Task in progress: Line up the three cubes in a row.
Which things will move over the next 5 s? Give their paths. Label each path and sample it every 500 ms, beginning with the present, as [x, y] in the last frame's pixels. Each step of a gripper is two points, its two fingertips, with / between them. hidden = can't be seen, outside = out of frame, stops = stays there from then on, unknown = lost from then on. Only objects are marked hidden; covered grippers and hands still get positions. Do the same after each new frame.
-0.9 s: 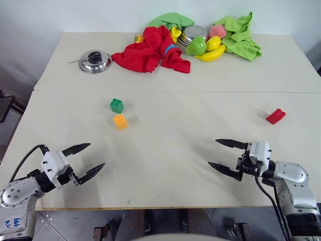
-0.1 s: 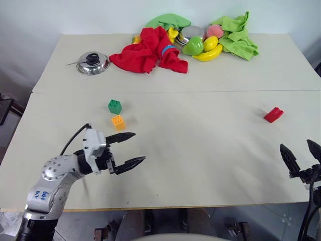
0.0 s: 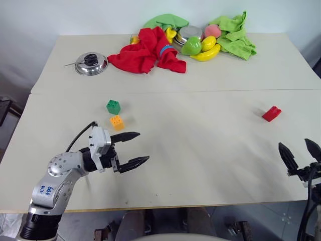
red toy block: [272, 114] [272, 113] [272, 111] [271, 110] [272, 110] [250, 113] [217, 129] [210, 137] [212, 138] stops
left gripper: [140, 134]/[150, 157] [146, 131]/[154, 154] [145, 135]/[154, 158] [145, 133]/[154, 156] [147, 133]/[155, 158] [145, 134]/[153, 159] [141, 135]/[149, 160] [119, 135]/[130, 156] [89, 124]/[107, 138] [88, 102]/[108, 112] [100, 89]/[117, 97]
right gripper: [305, 139]/[279, 143] [284, 110]/[264, 119] [278, 107]/[263, 114] [275, 106]/[264, 109] [275, 106]/[265, 109] [251, 108]/[245, 115] [216, 122]/[214, 134] [214, 117]/[212, 138] [224, 108]/[218, 133] [237, 114]/[225, 138] [240, 117]/[225, 140]

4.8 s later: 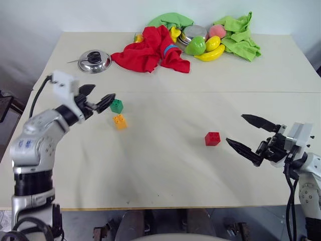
green toy block: [116, 106] [116, 104] [115, 102] [141, 117] [168, 131] [181, 138] stops
orange toy block: [120, 122] [121, 121] [121, 121] hidden hidden hidden hidden [121, 121] [122, 121] [120, 121] [128, 124]
left gripper: [96, 85]/[115, 94] [106, 94]/[118, 101] [113, 101]/[120, 105] [140, 113]/[145, 120] [166, 126]/[170, 136] [163, 131]/[168, 144] [126, 134]/[135, 147] [88, 136]/[102, 150] [84, 133]/[98, 147] [113, 115]/[123, 130] [127, 121]/[132, 131]
right gripper: [241, 115]/[226, 138] [239, 120]/[225, 143] [239, 125]/[224, 147] [246, 132]/[232, 154] [253, 138]/[239, 161] [249, 140]/[236, 164] [236, 136]/[225, 163] [222, 132]/[214, 163] [220, 133]/[212, 163] [229, 134]/[220, 162] [233, 139]/[223, 166]

